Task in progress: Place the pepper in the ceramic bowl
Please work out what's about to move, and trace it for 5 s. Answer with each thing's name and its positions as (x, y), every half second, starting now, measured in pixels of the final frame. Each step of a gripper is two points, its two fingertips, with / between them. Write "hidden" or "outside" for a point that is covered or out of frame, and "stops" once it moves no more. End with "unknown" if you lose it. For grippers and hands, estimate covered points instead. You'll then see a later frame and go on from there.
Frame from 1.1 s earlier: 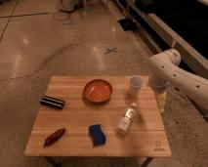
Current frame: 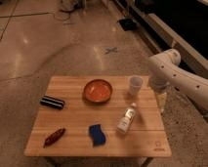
robot's right gripper: (158, 104)/(146, 86) (158, 104)/(146, 86) (158, 104)/(146, 87) (150, 105)/(136, 88) (134, 114)/(117, 98) (119, 125)/(100, 111) (113, 129)/(92, 115) (110, 129)/(91, 114) (93, 125)/(75, 110) (79, 127)/(61, 113) (66, 136)/(47, 123)

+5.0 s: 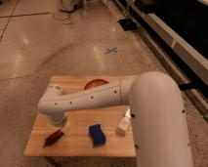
dark red pepper: (55, 137) (55, 137) (55, 137) (54, 137) (54, 135) (57, 126) (68, 112) (80, 99) (89, 92) (95, 89) (99, 88)
robot's right gripper: (66, 136)/(47, 123) (57, 137)/(37, 126) (59, 139)/(39, 129) (58, 139)/(43, 132) (53, 135)/(51, 134) (57, 125)/(56, 124) (67, 108)/(66, 107) (80, 97)/(79, 96) (88, 91)/(87, 91) (100, 90)/(94, 85) (105, 92)/(95, 82)

